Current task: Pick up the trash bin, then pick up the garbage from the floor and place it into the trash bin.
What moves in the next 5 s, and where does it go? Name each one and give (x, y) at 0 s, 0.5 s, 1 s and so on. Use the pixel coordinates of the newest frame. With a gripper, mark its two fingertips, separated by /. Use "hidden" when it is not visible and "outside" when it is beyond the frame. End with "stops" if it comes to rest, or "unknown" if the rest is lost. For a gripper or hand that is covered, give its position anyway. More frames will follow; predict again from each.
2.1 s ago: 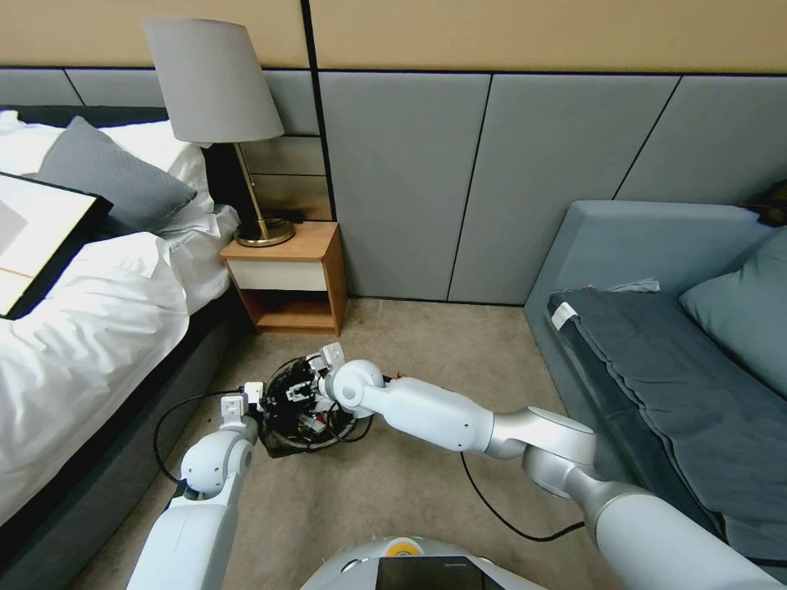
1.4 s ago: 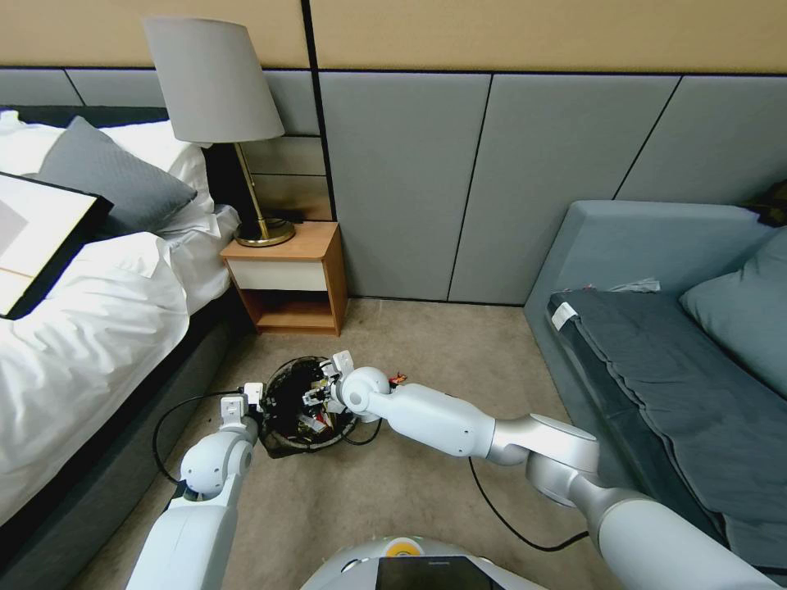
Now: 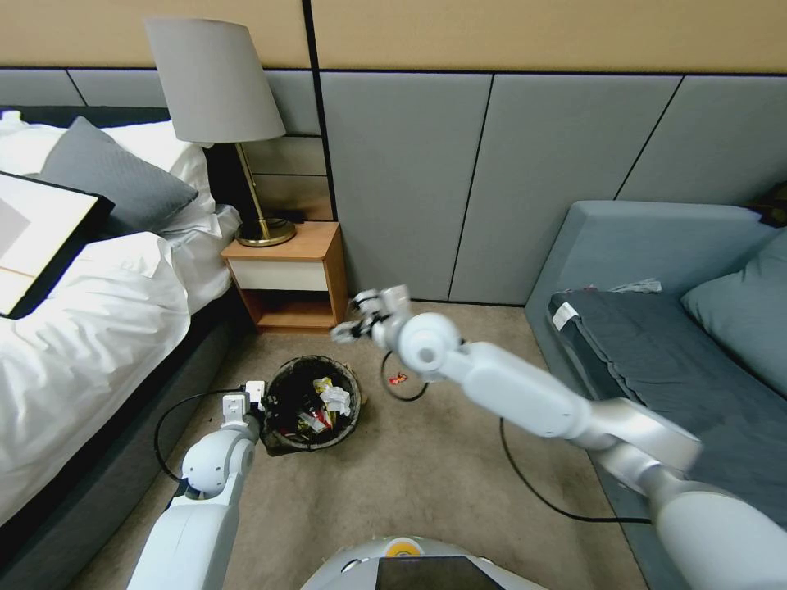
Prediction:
black-lined trash bin: (311, 403) (310, 395) (309, 387) (310, 386) (311, 386) (304, 378) stops
crumpled brown paper: (354, 386) (354, 386) (354, 386) (354, 386) (358, 385) (377, 383) (418, 383) (431, 384) stops
small red wrapper: (397, 379) (397, 379) (397, 379) (397, 379) (401, 379) (422, 381) (464, 390) (478, 394) (484, 396) stops
robot's left gripper: (273, 392)/(273, 392) (272, 389)/(272, 389) (267, 373)/(267, 373) (269, 374)/(269, 374) (268, 374)/(268, 374) (260, 364)/(260, 364) stops
robot's right gripper: (368, 314)/(332, 326) (438, 274)/(401, 284) (504, 283)/(465, 289) (548, 328)/(505, 327) (549, 334)/(506, 331) (546, 335)/(504, 333) (544, 337)/(502, 335) (539, 336)/(497, 336) (524, 312)/(485, 315) (485, 313)/(453, 318) (461, 339)/(434, 342)

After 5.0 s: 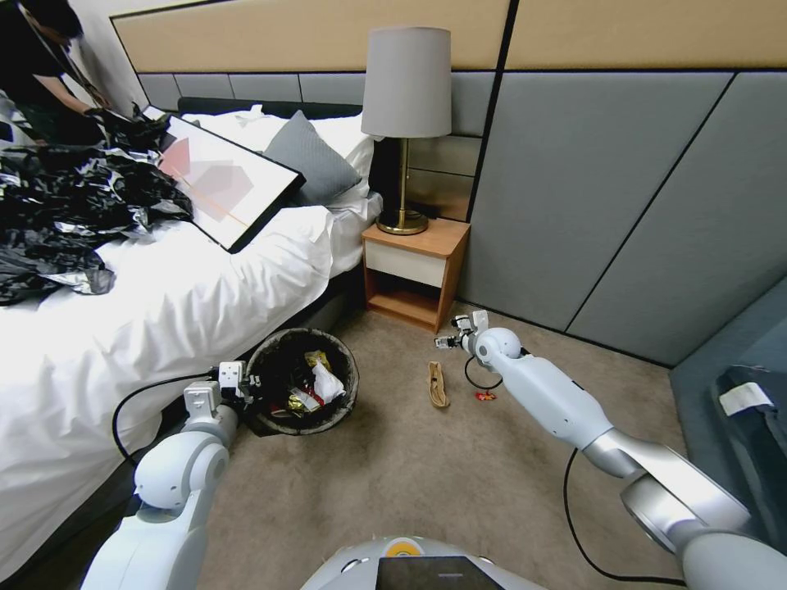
black-lined trash bin: (303, 382) (305, 386) (306, 388) (309, 390) (312, 391) stops
crumpled brown paper: (437, 385) (437, 385) (437, 385) (437, 385) (437, 385) (437, 385) (436, 385) (434, 382) (432, 374) (437, 341) (425, 280)
robot's left gripper: (258, 368)/(258, 368) (262, 371)/(262, 371) (261, 372)/(261, 372) (265, 374)/(265, 374) (269, 376)/(269, 376) (270, 376)/(270, 376) (269, 376)/(269, 376) (268, 376)/(268, 376) (269, 376)/(269, 376) (269, 375)/(269, 375) (276, 379)/(276, 379)
robot's right gripper: (461, 339)/(434, 342) (463, 352)/(436, 356) (448, 369)/(422, 372) (438, 378)/(413, 380) (445, 382)/(419, 384) (448, 391)/(423, 394) (453, 397)/(430, 400) (437, 391)/(427, 393) (431, 386)/(431, 386) (441, 360)/(441, 360) (428, 277)/(428, 277)

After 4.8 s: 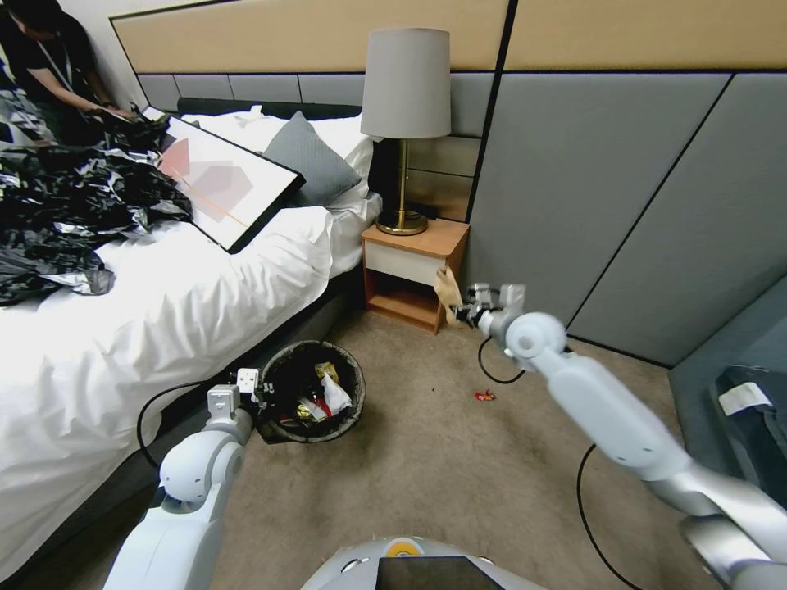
crumpled brown paper: (449, 296) (378, 255) (313, 312) (305, 355) (312, 366) (316, 378) (314, 394) stops
robot's right gripper: (447, 299)/(447, 299) (368, 269)/(368, 269) (315, 322)/(315, 322) (309, 367)/(309, 367) (310, 374)/(305, 376) (323, 367)/(297, 376) (343, 349)/(305, 362) (397, 269)/(359, 276) (488, 281)/(454, 285) (503, 322)/(473, 323) (508, 367)/(478, 366)

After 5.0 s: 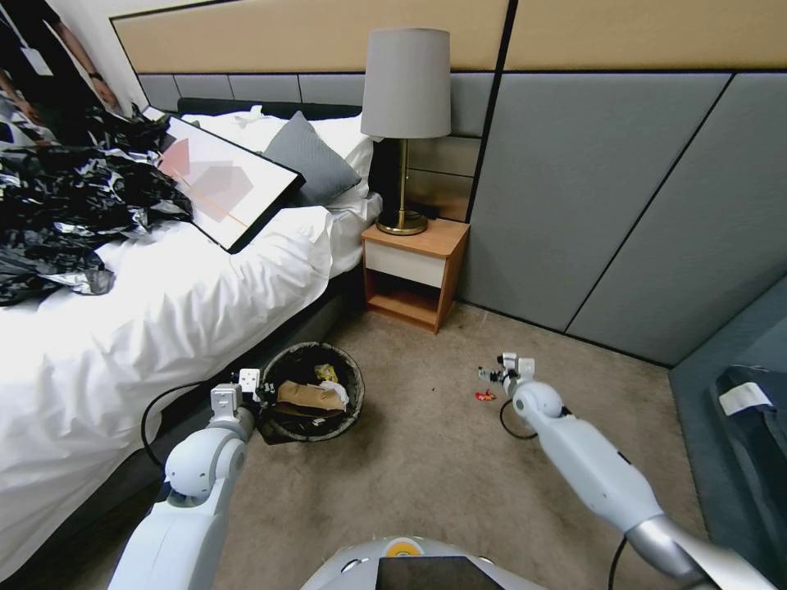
robot's right gripper: (507, 362)/(477, 361) (505, 397)/(475, 395) (504, 403)/(475, 401) (494, 393)/(466, 393) (489, 395)/(462, 395) (497, 399)/(470, 399) (497, 400)/(470, 401) (497, 400)/(471, 401) (504, 401)/(478, 402) (492, 398)/(477, 400) (483, 400)/(482, 400)

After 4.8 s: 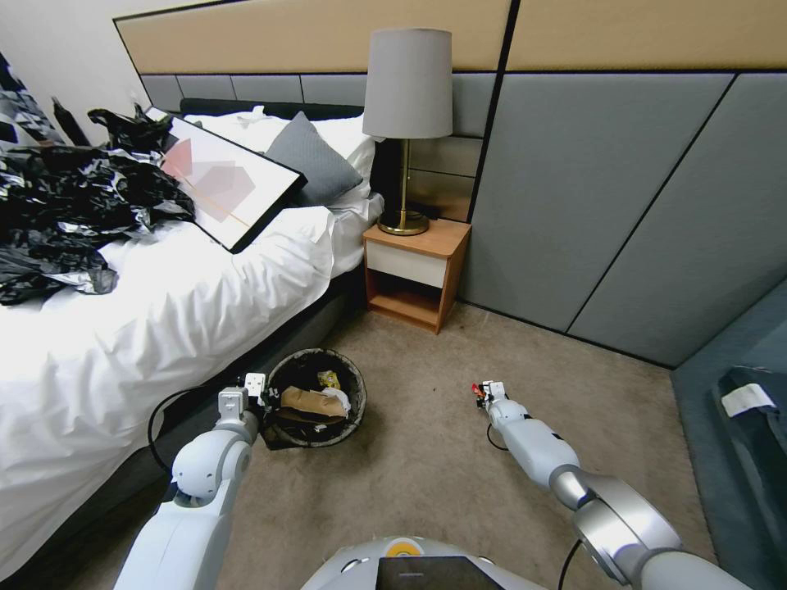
small red wrapper: (478, 391) (478, 391) (488, 374) (460, 288) (356, 289) (283, 312) (273, 347) (292, 352) (307, 376) (320, 395) (325, 398)
robot's right gripper: (485, 399)/(479, 399) (484, 400)/(484, 400) (494, 379)/(494, 379) (474, 306)/(474, 306) (359, 271)/(359, 271) (277, 331)/(277, 331) (282, 361)/(282, 361) (303, 362)/(302, 362) (310, 361)/(306, 363) (324, 354)/(298, 369) (344, 326)/(309, 345)

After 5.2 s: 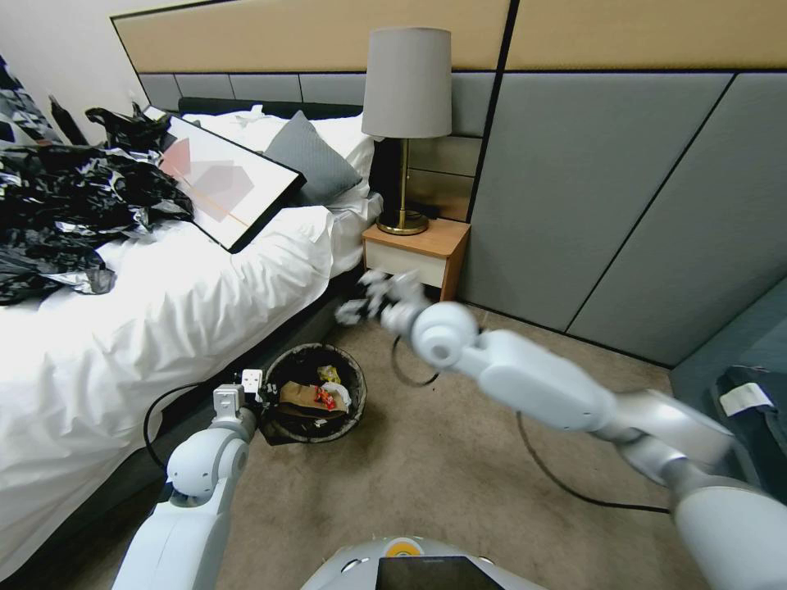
robot's right gripper: (375, 284)/(338, 298) (516, 221)/(470, 229) (616, 292)/(559, 294) (617, 344)/(561, 337) (608, 350)/(555, 343) (605, 348)/(552, 342) (605, 347)/(551, 341) (602, 346)/(549, 340) (598, 348)/(546, 342) (598, 348)/(546, 341) (591, 348)/(540, 343)

